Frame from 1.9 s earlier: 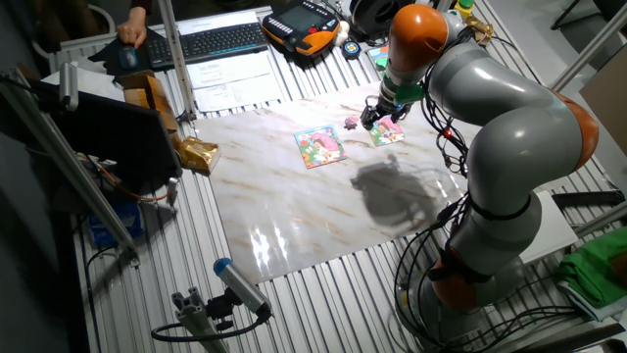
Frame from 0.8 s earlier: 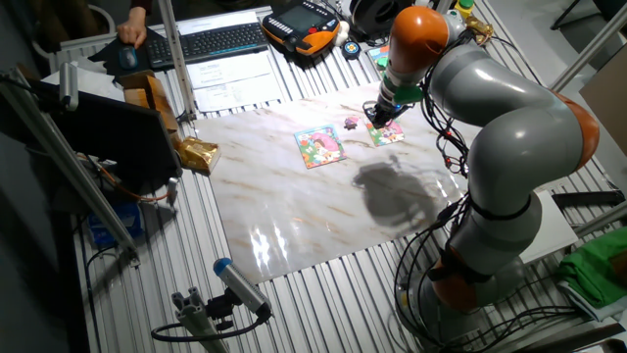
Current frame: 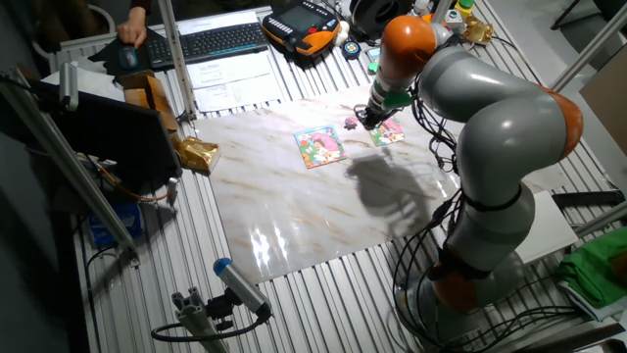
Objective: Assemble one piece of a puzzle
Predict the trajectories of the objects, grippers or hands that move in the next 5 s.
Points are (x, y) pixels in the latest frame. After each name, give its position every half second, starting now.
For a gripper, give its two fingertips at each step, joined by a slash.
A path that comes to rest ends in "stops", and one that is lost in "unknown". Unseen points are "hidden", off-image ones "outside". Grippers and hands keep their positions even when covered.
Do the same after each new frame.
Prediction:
robot gripper: (368, 129)/(378, 126) (360, 134)/(369, 131) (357, 136)/(366, 133) (357, 134)/(366, 131) (358, 132)/(368, 129) (358, 132)/(368, 129) (357, 132)/(367, 129) (355, 129)/(367, 126) (351, 126)/(366, 122) (347, 126)/(364, 122) (344, 124)/(363, 119)

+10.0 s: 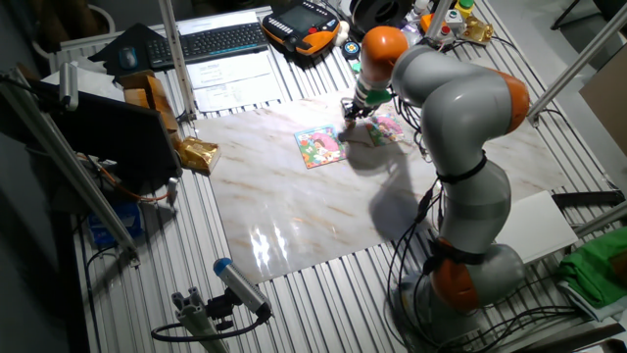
pink puzzle piece: (355, 116) (363, 115) (368, 117) (362, 119) (361, 118) (367, 116) (369, 115) (375, 116) (386, 118) (390, 123) (390, 123)
robot gripper: (350, 118)/(360, 115) (359, 118)/(368, 114) (363, 120)/(373, 116) (357, 121)/(367, 118) (357, 120)/(366, 117) (362, 119)/(372, 115) (364, 118)/(373, 114) (370, 118)/(380, 115) (382, 121)/(391, 117) (385, 126)/(395, 122) (385, 126)/(395, 122)

